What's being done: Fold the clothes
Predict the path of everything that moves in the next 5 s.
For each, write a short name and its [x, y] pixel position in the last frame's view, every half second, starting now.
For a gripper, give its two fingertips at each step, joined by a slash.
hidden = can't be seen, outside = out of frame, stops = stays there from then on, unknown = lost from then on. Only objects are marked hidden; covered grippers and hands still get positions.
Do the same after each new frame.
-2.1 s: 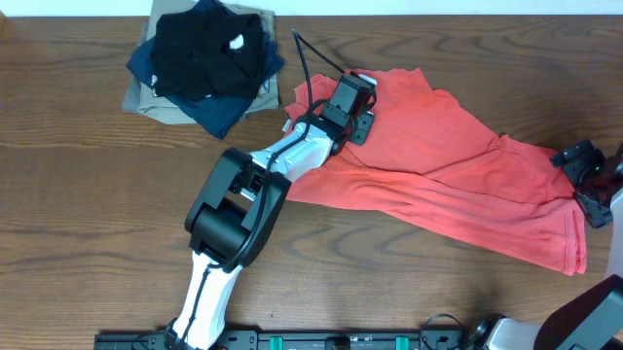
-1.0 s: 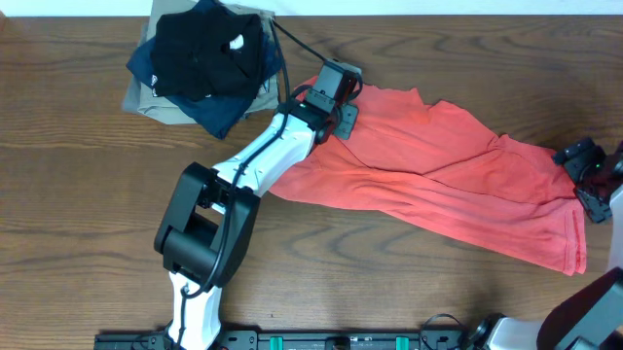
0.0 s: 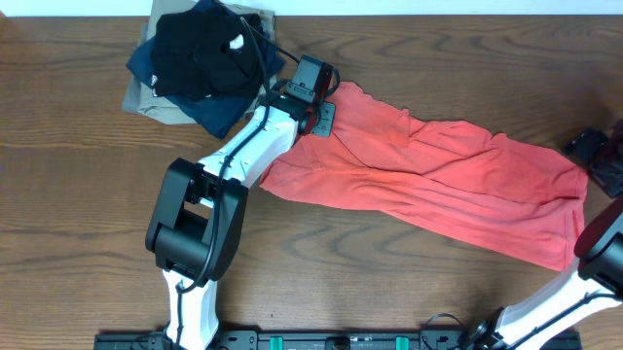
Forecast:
robot's left gripper: [318, 112]/[319, 112] [318, 113]/[319, 113] [318, 113]/[319, 113] [319, 109]/[320, 110] [310, 76]/[311, 76] [298, 80]/[321, 85] [310, 114]/[341, 120] [319, 114]/[347, 121] [337, 125]/[338, 125] [326, 106]/[327, 106] [315, 105]/[316, 106]
robot's right gripper: [573, 156]/[604, 185] [580, 163]/[596, 177] [582, 165]/[593, 176] [588, 170]/[588, 170] [604, 179]/[604, 179] [606, 170]/[606, 170] [594, 163]/[594, 163] stops

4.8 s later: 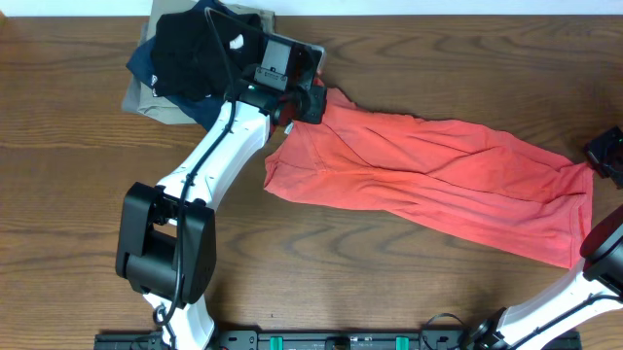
coral red t-shirt: [428, 175] [428, 178] [426, 184] [424, 186] [423, 187] [422, 188] [422, 188] [422, 188] [410, 188] [398, 188] [391, 189]
robot's left gripper: [319, 99]/[320, 99] [289, 103]/[290, 103] [278, 107]/[279, 108] [279, 120]/[279, 120] [268, 132]/[286, 133] [266, 131]/[281, 132] [285, 119]/[303, 122] [298, 138]/[299, 138] [273, 158]/[274, 158] [247, 143]/[248, 143] [312, 153]/[313, 153]
robot's right gripper: [594, 164]/[594, 164] [598, 177]/[598, 177] [603, 193]/[603, 193] [605, 212]/[605, 212] [606, 204]/outside [585, 173]/[608, 218] [542, 147]/[571, 187] [509, 142]/[541, 173] [490, 148]/[524, 175] [457, 177]/[484, 194] [434, 185]/[442, 189]

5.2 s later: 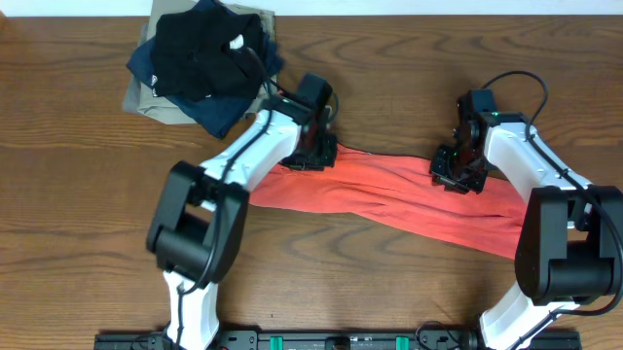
coral red t-shirt: [389, 189] [384, 191] [368, 193] [357, 195] [358, 195] [358, 195] [358, 195] [358, 195] [355, 201] [356, 205] [357, 209]
robot's left gripper: [325, 164]/[326, 164] [293, 177]/[294, 177] [240, 175]/[240, 174] [220, 167]/[221, 167] [266, 161]/[267, 161] [268, 184]/[270, 184] [260, 182]/[261, 182] [259, 180]/[262, 180] [251, 183]/[252, 183] [225, 184]/[225, 184] [223, 184]/[224, 184]
robot's right gripper: [434, 184]/[443, 188] [441, 200]/[449, 204] [444, 205]/[459, 211] [492, 188]/[532, 211] [477, 207]/[506, 225] [485, 231]/[485, 231] [485, 224]/[520, 250] [498, 225]/[504, 230] [503, 241]/[503, 241] [509, 242]/[509, 242] [511, 266]/[519, 276]

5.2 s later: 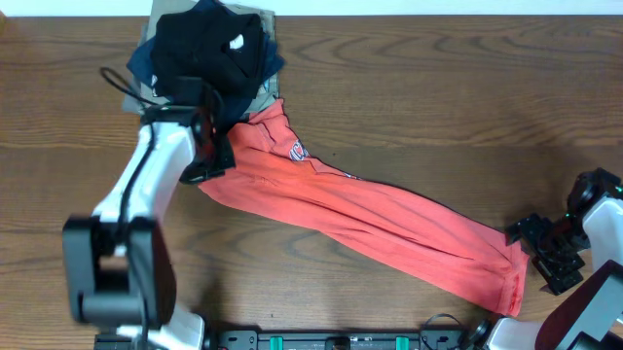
coral red t-shirt: [357, 211] [359, 212] [360, 212] [348, 211] [327, 214] [316, 216] [317, 216] [318, 215] [321, 210] [335, 197] [338, 195]
robot's left gripper: [220, 166]/[220, 166] [276, 164]/[277, 164] [289, 174]/[290, 174] [254, 173]/[255, 173] [211, 178]/[211, 178] [188, 164]/[189, 163] [176, 177]/[208, 155] [174, 183]/[211, 157] [174, 185]/[212, 160] stops
robot's right gripper: [510, 246]/[542, 288] [504, 252]/[504, 252] [474, 246]/[474, 246] [455, 236]/[461, 242] [459, 193]/[491, 222] [457, 194]/[483, 210] [415, 240]/[420, 242] [425, 246]/[431, 249] [439, 231]/[442, 234] [486, 183]/[489, 186] [500, 172]/[500, 172]

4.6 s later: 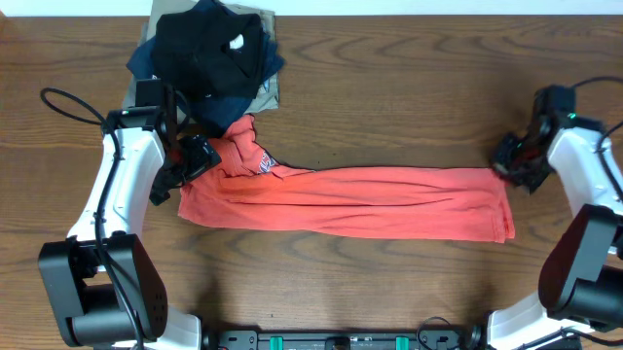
coral red t-shirt: [338, 195] [338, 195] [338, 195] [352, 193] [364, 193] [366, 194] [368, 194] [378, 194] [388, 194] stops
robot's right gripper: [497, 171]/[500, 174] [485, 177]/[485, 177] [453, 208]/[454, 209] [475, 204]/[475, 204] [520, 181]/[520, 181] [466, 169]/[466, 169] [458, 206]/[458, 206] [493, 201]/[493, 201] [513, 152]/[542, 177] [593, 132]/outside [564, 161]/[607, 185]

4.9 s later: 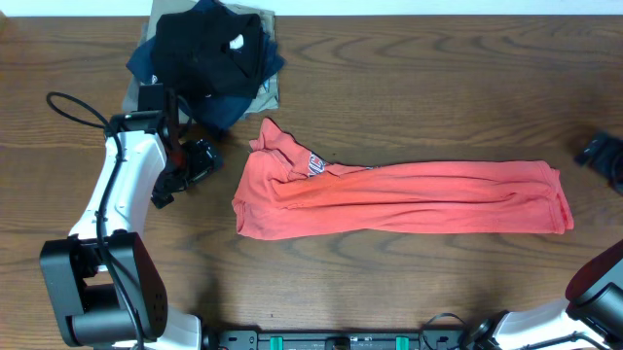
coral red t-shirt: [388, 194] [388, 194] [388, 194] [388, 194] [396, 194] [422, 190] [391, 189] [381, 189] [376, 190] [370, 191] [370, 191]
robot's right gripper: [577, 156]/[619, 184] [550, 168]/[593, 185] [531, 180]/[567, 198] [534, 184]/[550, 193] [537, 194]/[537, 194] [578, 170]/[579, 170] [493, 150]/[493, 150] [421, 163]/[422, 163] [392, 180]/[407, 181] [421, 168]/[451, 172] [409, 191]/[412, 191]

